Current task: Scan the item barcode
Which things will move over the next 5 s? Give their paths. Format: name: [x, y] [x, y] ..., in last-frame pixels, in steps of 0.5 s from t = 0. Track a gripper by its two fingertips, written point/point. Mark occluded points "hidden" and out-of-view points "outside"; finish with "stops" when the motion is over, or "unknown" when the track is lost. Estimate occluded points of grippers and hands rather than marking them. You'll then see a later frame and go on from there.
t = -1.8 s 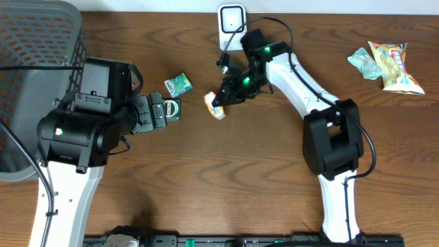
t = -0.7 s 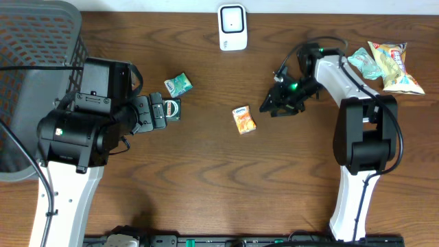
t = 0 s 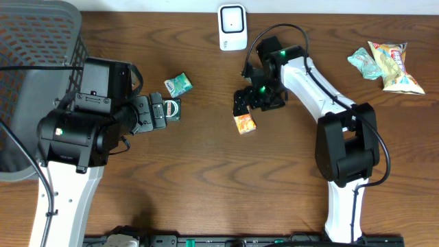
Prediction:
orange tissue pack: [244, 119] [244, 120] [242, 121] [241, 121] [236, 110] [233, 96] [239, 88] [243, 89] [244, 91] [243, 93] [244, 97]
robot's right gripper: [235, 114]/[261, 110] [241, 121]/[258, 117] [237, 123]/[248, 120] [238, 123]/[245, 122] [237, 115]/[237, 115] [230, 95]/[230, 95] [235, 90]/[235, 90] [248, 87]/[248, 87] [240, 92]/[240, 92] [242, 93]/[242, 93] [243, 99]/[243, 99]

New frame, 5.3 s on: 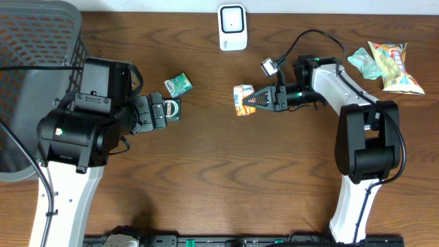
orange tissue pack: [244, 100] [247, 96] [247, 95] [244, 93] [240, 70] [236, 24] hidden hidden hidden hidden hidden
robot's right gripper: [244, 101]/[244, 101] [246, 95]/[246, 95] [246, 95]/[246, 95] [240, 96]/[240, 96] [240, 78]/[240, 78] [240, 31]/[240, 31] [239, 14]/[239, 14] [235, 11]/[236, 11] [238, 18]/[238, 18] [278, 14]/[278, 14] [350, 45]/[350, 45]

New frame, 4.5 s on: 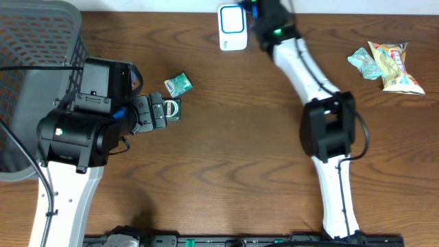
teal tissue pack: [178, 85] [178, 85] [178, 85] [178, 85] [178, 85] [178, 85] [178, 85] [179, 85] [179, 86] [190, 93] [215, 112]
robot's right gripper: [278, 14]/[278, 14] [350, 45]/[350, 45] [357, 65]/[365, 62] [334, 68]/[365, 60] [331, 24]/[332, 24] [243, 48]/[255, 45] [186, 83]/[203, 77] [176, 68]/[190, 65] [180, 78]/[189, 76] [202, 89]/[202, 89] [239, 122]/[239, 122]

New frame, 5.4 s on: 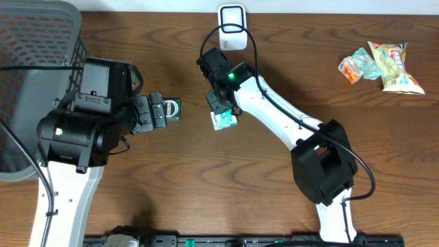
teal tissue pack: [224, 119] [230, 129] [241, 146] [241, 146] [241, 146] [241, 146] [241, 146] [241, 146] [242, 145] stops
robot's right gripper: [221, 102]/[226, 100] [228, 120]/[231, 118] [231, 139]/[257, 122] [238, 152]/[267, 134] [224, 147]/[251, 129] [216, 141]/[244, 123] [233, 132]/[264, 125] [250, 145]/[260, 145] [253, 156]/[253, 156] [240, 164]/[240, 164] [217, 140]/[220, 140]

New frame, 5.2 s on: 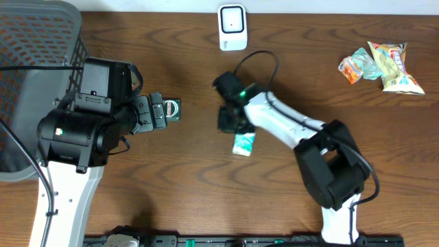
teal tissue pack: [244, 142] [245, 142] [246, 141] [240, 135] [236, 130] stops
robot's right gripper: [230, 128]/[234, 129] [258, 118]/[264, 119] [258, 144]/[265, 144] [250, 146]/[257, 147] [249, 126]/[257, 127] [234, 129]/[251, 132] [228, 124]/[253, 130] [227, 124]/[246, 131] [230, 126]/[245, 132] [233, 128]/[242, 131] [241, 131]/[241, 131]

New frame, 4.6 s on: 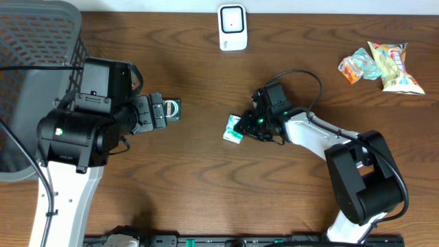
teal tissue pack: [234, 129] [239, 129] [250, 125] [238, 114] [242, 109] [243, 102] stops
robot's right gripper: [235, 129]/[241, 132] [244, 131]/[244, 131] [249, 124]/[249, 124] [240, 115]/[240, 115] [245, 105]/[245, 104] stops

